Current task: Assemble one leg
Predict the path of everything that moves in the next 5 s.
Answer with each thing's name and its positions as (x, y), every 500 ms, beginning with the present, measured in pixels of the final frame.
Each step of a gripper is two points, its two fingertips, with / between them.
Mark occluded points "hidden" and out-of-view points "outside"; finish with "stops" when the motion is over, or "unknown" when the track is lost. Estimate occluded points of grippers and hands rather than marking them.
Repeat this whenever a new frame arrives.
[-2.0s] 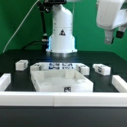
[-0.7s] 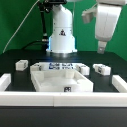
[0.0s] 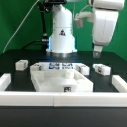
white square tabletop: (61, 82) (61, 82) (61, 82) (61, 82) (61, 82) (61, 82) (61, 82) (60, 81) (60, 81) (68, 82) (79, 84)
gripper: (96, 56)/(94, 49) (83, 62)/(77, 54) (81, 62)/(74, 54) (65, 68)/(58, 60) (63, 68)/(55, 60) (58, 72)/(52, 65) (57, 77)/(52, 70) (55, 74)/(53, 72) (54, 74)/(53, 73) (62, 74)/(62, 73) (78, 76)/(77, 75)

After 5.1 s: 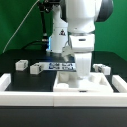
white square tabletop: (82, 85) (91, 85) (93, 85) stops
gripper: (81, 77)/(81, 76) (90, 77)/(90, 77) (90, 79)/(89, 75) (91, 81)/(88, 73) (90, 81)/(88, 73) (91, 67)/(90, 61) (88, 66)/(92, 61) (94, 64)/(108, 61) (100, 64)/(115, 62) (100, 64)/(115, 62) (99, 67)/(113, 64)

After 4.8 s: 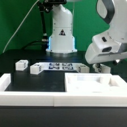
white table leg with tags: (102, 69) (102, 69) (102, 69) (102, 69) (103, 66) (104, 48) (104, 47) (103, 49) (102, 51) (101, 53) (104, 58)
gripper: (99, 66)/(113, 64) (99, 68)/(113, 66) (97, 71)/(112, 68) (101, 72)/(109, 70) (102, 72)/(108, 70) (101, 50)/(108, 49) (103, 50)/(110, 48) (100, 49)/(107, 48) (100, 49)/(107, 48) (98, 48)/(106, 48) (100, 52)/(108, 51)

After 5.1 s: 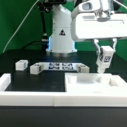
white square tabletop: (93, 86) (93, 86) (93, 86) (93, 86) (93, 85) (92, 85) (92, 85) (89, 85) stops
white table leg with tags: (105, 59) (117, 59) (118, 61) (118, 63) (118, 67) (118, 72) (118, 76) (113, 76) stops
gripper: (101, 53)/(109, 53) (114, 53)/(123, 52) (115, 53)/(124, 52) (114, 57)/(123, 56) (114, 61)/(123, 60) (116, 67)/(125, 66) (115, 70)/(124, 69) (108, 71)/(122, 70) (105, 71)/(125, 69) (106, 64)/(125, 63) (106, 68)/(125, 65)

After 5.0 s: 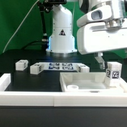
white square tabletop: (89, 85) (89, 85) (89, 85) (89, 85) (89, 84) (91, 84) (93, 83) stops
white table leg with tags: (113, 76) (113, 76) (113, 76) (114, 76) (115, 76) (116, 76) (116, 76) (117, 76) stops
gripper: (106, 68)/(125, 65) (108, 67)/outside (108, 68)/outside (105, 70)/(126, 67) (112, 69)/(122, 68) (111, 69)/(122, 68) (111, 69)/(122, 69) (116, 68)/(125, 70) (120, 68)/outside (111, 69)/outside (108, 66)/outside

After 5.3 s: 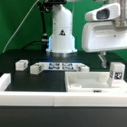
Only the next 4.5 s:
gripper: (108, 67)/outside (109, 67)/outside (109, 68)/outside (108, 70)/outside (112, 70)/(122, 69) (111, 70)/(122, 70) (113, 69)/(122, 71) (115, 69)/(121, 71) (112, 68)/(126, 72) (108, 69)/outside

